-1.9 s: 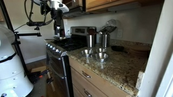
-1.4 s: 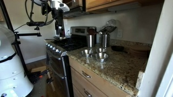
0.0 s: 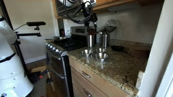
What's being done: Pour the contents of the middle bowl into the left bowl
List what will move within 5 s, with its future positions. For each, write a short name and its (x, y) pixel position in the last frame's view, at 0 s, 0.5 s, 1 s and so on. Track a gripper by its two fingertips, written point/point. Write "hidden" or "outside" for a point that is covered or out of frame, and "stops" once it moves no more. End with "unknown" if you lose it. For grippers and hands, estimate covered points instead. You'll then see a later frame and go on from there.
gripper: (96, 27)/(90, 30) (99, 33)/(91, 33) (98, 38)/(90, 37) (99, 43)/(91, 42) (104, 45)/(96, 44) (107, 48)/(99, 47) (108, 51)/(100, 50) (110, 53)/(102, 51) (112, 52)/(104, 50) (111, 53)/(104, 51) (111, 53)/(104, 52)

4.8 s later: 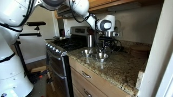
small stainless steel bowl: (101, 51) (101, 51) (103, 51) (103, 51) (103, 50) (104, 50) (104, 50) (104, 49) (103, 46) (98, 44) (94, 43)
gripper: (111, 53)/(104, 52) (111, 54)/(104, 53) (108, 55)/(106, 54) (108, 54)/(107, 53) (109, 52)/(108, 52) (110, 53)/(109, 52) (109, 52)/(109, 52) (109, 51)/(109, 51) (109, 48)/(108, 48) (105, 43)/(104, 43) (98, 43)/(97, 43)

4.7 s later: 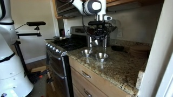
small stainless steel bowl: (95, 43) (93, 44) (90, 45) (88, 46) (87, 46) (86, 46) (85, 46) (87, 46) (89, 46) (89, 46) (88, 45)
gripper: (102, 42)/(101, 42) (95, 44)/(94, 44) (94, 45)/(93, 45) (94, 44)/(93, 44) (90, 43)/(89, 43) (89, 42)/(89, 43) (91, 43)/(90, 43) (92, 43)/(91, 43) (94, 43)/(94, 43) (94, 42)/(93, 42) (92, 40)/(92, 41)

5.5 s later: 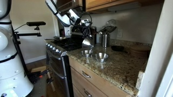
small stainless steel bowl: (88, 44) (87, 43) (87, 43) (87, 42) (87, 42) (89, 41) (92, 40) (94, 39) (97, 40) (99, 44) (100, 47)
gripper: (92, 39)/(92, 40) (91, 38)/(90, 39) (90, 38)/(90, 38) (91, 37)/(91, 38) (90, 36)/(90, 37) (91, 37)/(91, 38) (97, 36)/(97, 37) (99, 37)/(98, 37) (101, 39)/(100, 39) (102, 44)/(101, 44) (103, 48)/(103, 48)

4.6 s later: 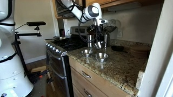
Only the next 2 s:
small stainless steel bowl: (99, 45) (100, 48) (101, 48) stops
gripper: (102, 45)/(102, 45) (103, 48)/(103, 48) (104, 49)/(104, 49) stops

